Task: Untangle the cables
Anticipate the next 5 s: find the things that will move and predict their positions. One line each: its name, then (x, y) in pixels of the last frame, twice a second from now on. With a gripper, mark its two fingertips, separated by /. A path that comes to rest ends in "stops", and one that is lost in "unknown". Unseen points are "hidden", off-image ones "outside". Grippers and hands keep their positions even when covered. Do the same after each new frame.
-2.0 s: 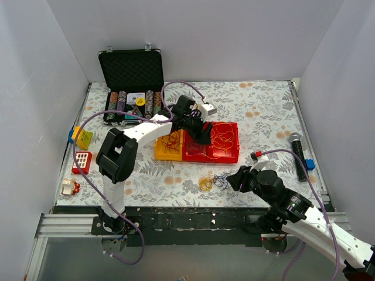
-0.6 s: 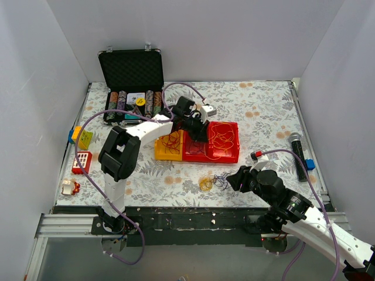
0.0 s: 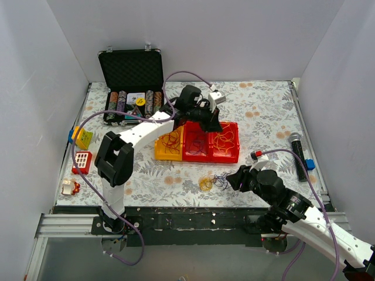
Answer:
robot's left gripper: (223, 131)/(223, 131) (230, 129)/(230, 130) (227, 139)/(228, 140) (223, 141)/(224, 145) (224, 131)/(230, 147) (210, 147)/(212, 170) (200, 174)/(202, 182) (203, 176)/(207, 181) (205, 176)/(206, 176) (213, 170)/(214, 170) (212, 169)/(213, 172)
robot's right gripper: (227, 177)/(233, 175) (227, 176)/(234, 175) (228, 176)/(234, 175) (228, 176)/(234, 175) (228, 175)/(236, 174) (229, 171)/(236, 170) (227, 171)/(234, 170) (226, 173)/(232, 171) (225, 173)/(232, 172) (218, 173)/(228, 169) (215, 170)/(222, 167)

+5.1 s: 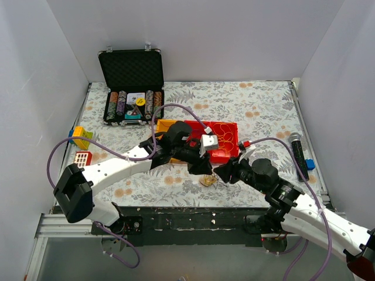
coiled yellow cable: (207, 180) (206, 177) (206, 177) (206, 177) (206, 177) (206, 177) (208, 176) (212, 172) (221, 162) (236, 153) (233, 153)
thin dark purple cable: (215, 178) (215, 174) (216, 174) (216, 174) (216, 174) (216, 174) (215, 176) (214, 179) (209, 178) (204, 189) (203, 190)
robot's left gripper: (212, 169)/(213, 174) (204, 168)/(206, 180) (205, 167)/(208, 178) (207, 170)/(207, 171) (205, 170)/(207, 175) (206, 173)/(206, 174) (212, 168)/(212, 169) (215, 165)/(215, 166) (224, 159)/(224, 160) (236, 139)/(236, 140) (234, 139)/(234, 141)
robot's right gripper: (214, 169)/(219, 166) (216, 168)/(219, 167) (220, 169)/(223, 167) (220, 168)/(223, 167) (220, 169)/(224, 167) (221, 168)/(224, 167) (218, 170)/(227, 166) (215, 162)/(227, 156) (211, 161)/(220, 157) (215, 170)/(222, 167) (220, 167)/(229, 163)

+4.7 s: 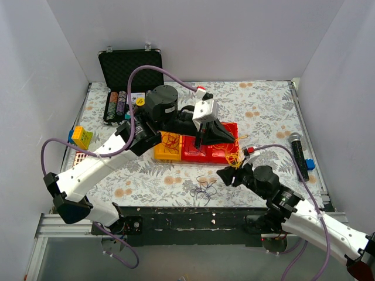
coiled yellow cable: (234, 154) (231, 152) (227, 140) (224, 139) (223, 142) stops
thin dark purple cable: (203, 190) (203, 190) (203, 190) (203, 190) (203, 190) (203, 190) (199, 183) (190, 145) (194, 139) (194, 143) (195, 146)
robot's left gripper: (235, 140)/(235, 141) (233, 138)/(233, 139) (230, 130)/(230, 131) (226, 130)/(227, 131) (216, 132)/(219, 153) (189, 136)/(197, 153) (173, 115)/(188, 125) (151, 107)/(169, 114) (138, 103)/(159, 110) (138, 106)/(159, 112) (137, 108)/(158, 111)
robot's right gripper: (217, 171)/(225, 168) (222, 166)/(231, 163) (233, 171)/(240, 170) (237, 169)/(244, 169) (233, 169)/(242, 169) (211, 189)/(220, 183) (206, 178)/(206, 178) (194, 139)/(194, 139) (199, 130)/(199, 130) (202, 128)/(202, 128) (196, 143)/(196, 143)

